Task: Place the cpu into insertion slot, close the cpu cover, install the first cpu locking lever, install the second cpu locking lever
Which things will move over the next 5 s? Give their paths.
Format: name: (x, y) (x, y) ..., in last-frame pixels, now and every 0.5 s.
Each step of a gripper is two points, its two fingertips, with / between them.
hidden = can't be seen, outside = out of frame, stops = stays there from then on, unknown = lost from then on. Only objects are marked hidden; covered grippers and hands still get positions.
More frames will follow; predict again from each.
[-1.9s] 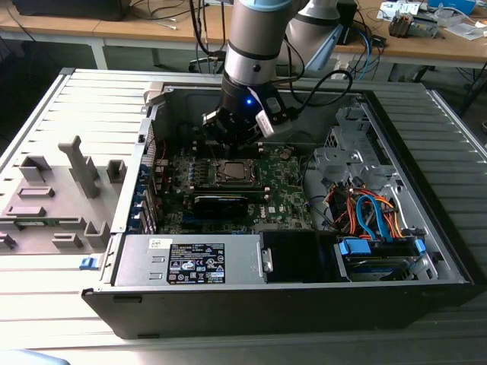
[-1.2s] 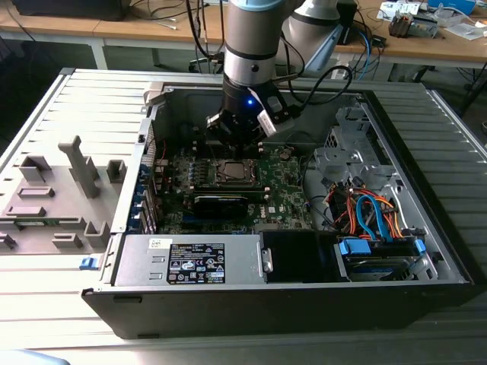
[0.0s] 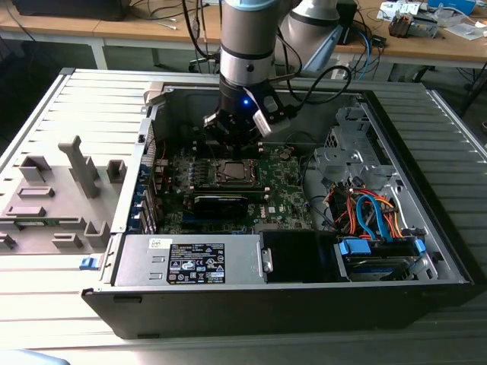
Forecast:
gripper: (237, 158)/(236, 158) (232, 158)/(232, 158) (226, 158)/(225, 158) (224, 156)/(224, 156) (219, 154)/(219, 154) (214, 153)/(213, 153) (207, 153)/(207, 153) (200, 151)/(200, 151) (199, 147)/(198, 147) (199, 143)/(199, 143) (202, 143)/(202, 143)

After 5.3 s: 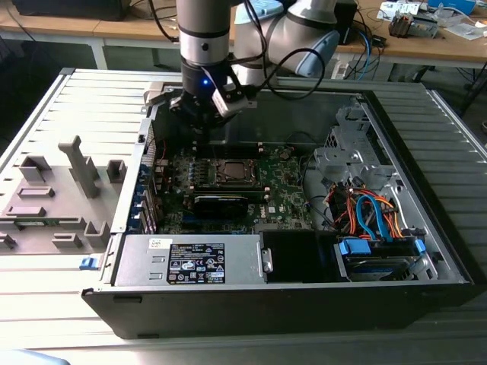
metal cpu locking lever: (212, 146) (217, 145) (225, 149) (231, 152) (231, 152) (231, 152) (231, 152) (231, 152) (231, 153) stops
gripper: (206, 143)/(206, 143) (213, 143)/(213, 143) (218, 143)/(218, 143) (218, 144)/(218, 144) (218, 145)/(218, 145) (218, 147)/(218, 147) (220, 151)/(220, 151) (222, 153)/(221, 153) (223, 155)/(223, 155) (229, 155)/(229, 155) (232, 155)/(232, 155)

